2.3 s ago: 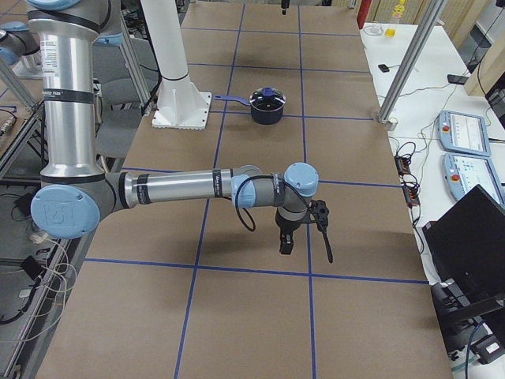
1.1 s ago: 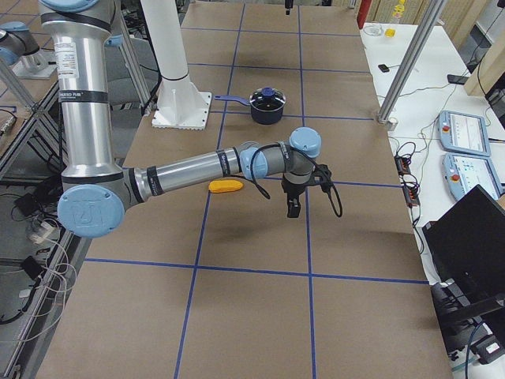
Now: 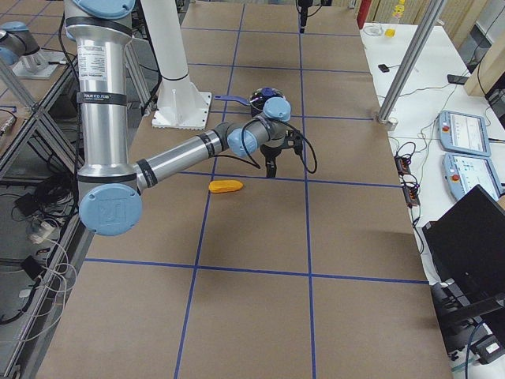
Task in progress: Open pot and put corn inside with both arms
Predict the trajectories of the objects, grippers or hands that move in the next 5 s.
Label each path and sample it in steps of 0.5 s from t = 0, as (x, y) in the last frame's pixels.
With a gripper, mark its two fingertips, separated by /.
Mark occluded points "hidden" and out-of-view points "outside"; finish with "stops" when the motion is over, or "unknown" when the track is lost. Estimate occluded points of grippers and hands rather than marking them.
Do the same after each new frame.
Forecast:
yellow corn cob: (226, 186) (226, 186) (226, 186) (226, 186) (226, 186) (226, 186) (226, 186) (226, 185) (226, 184) (232, 175) (237, 168)
robot's left gripper: (302, 25)/(301, 33) (293, 44)/(294, 53) (284, 56)/(285, 66) (274, 67)/(275, 78) (272, 72)/(272, 82) (272, 72)/(272, 83) (272, 72)/(272, 83) (272, 72)/(272, 83) (272, 72)/(272, 83) (272, 74)/(271, 85) (270, 82)/(270, 93)
robot's right gripper: (267, 157)/(269, 176) (260, 159)/(261, 178) (250, 163)/(251, 181) (241, 167)/(242, 184) (229, 172)/(232, 189) (225, 175)/(227, 190) (224, 180)/(226, 192) (223, 181)/(225, 192) (224, 182)/(225, 190) (229, 174)/(230, 182) (237, 162)/(238, 170)

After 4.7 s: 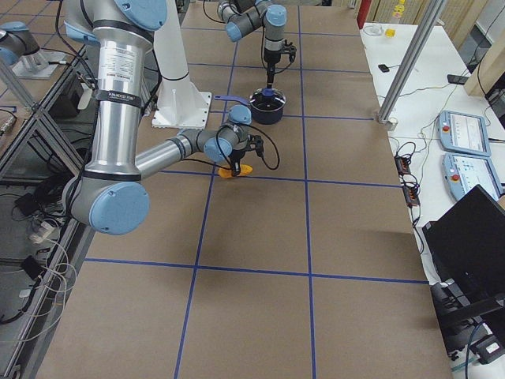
yellow corn cob: (235, 171) (238, 166) (240, 164) (240, 164) (240, 164) (240, 164) (243, 155) (252, 125) (259, 103) (263, 103) (266, 104)
glass pot lid with blue knob: (267, 98) (267, 98) (267, 98) (267, 98) (268, 98) (268, 97) (273, 93) (283, 83) (288, 73) (290, 67) (291, 62)
robot's left gripper: (270, 77)/(270, 88) (271, 83)/(270, 94) (267, 86)/(266, 97) (266, 88)/(265, 98) (266, 89)/(265, 98) (266, 90)/(266, 97) (271, 85)/(270, 92) (280, 75)/(279, 82) (285, 63)/(284, 69) (289, 55)/(287, 62) (290, 51)/(288, 58)
robot's right gripper: (233, 168)/(234, 175) (237, 161)/(239, 169) (238, 161)/(239, 169) (238, 162)/(239, 169) (238, 162)/(239, 170) (238, 162)/(239, 169) (240, 152)/(242, 160) (250, 121)/(251, 128) (258, 99)/(259, 106) (271, 92)/(273, 98) (270, 85)/(274, 98)

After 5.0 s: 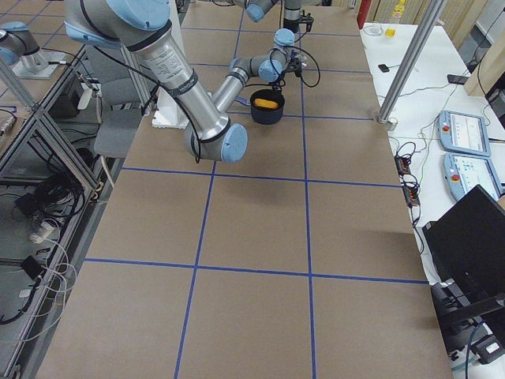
robot's left gripper: (290, 52)/(288, 58) (290, 45)/(287, 51) (287, 41)/(284, 47) (287, 44)/(284, 49) (286, 46)/(283, 51) (290, 40)/(286, 47) (298, 22)/(295, 29) (292, 11)/(289, 18) (291, 8)/(288, 16) (291, 5)/(288, 12) (291, 3)/(288, 10)
robot's right gripper: (271, 87)/(274, 98) (273, 81)/(277, 96) (278, 82)/(282, 97) (278, 82)/(282, 97) (279, 81)/(283, 97) (284, 81)/(287, 96) (301, 94)/(304, 109) (313, 117)/(314, 134) (320, 149)/(324, 167) (308, 185)/(313, 205) (287, 212)/(286, 235)

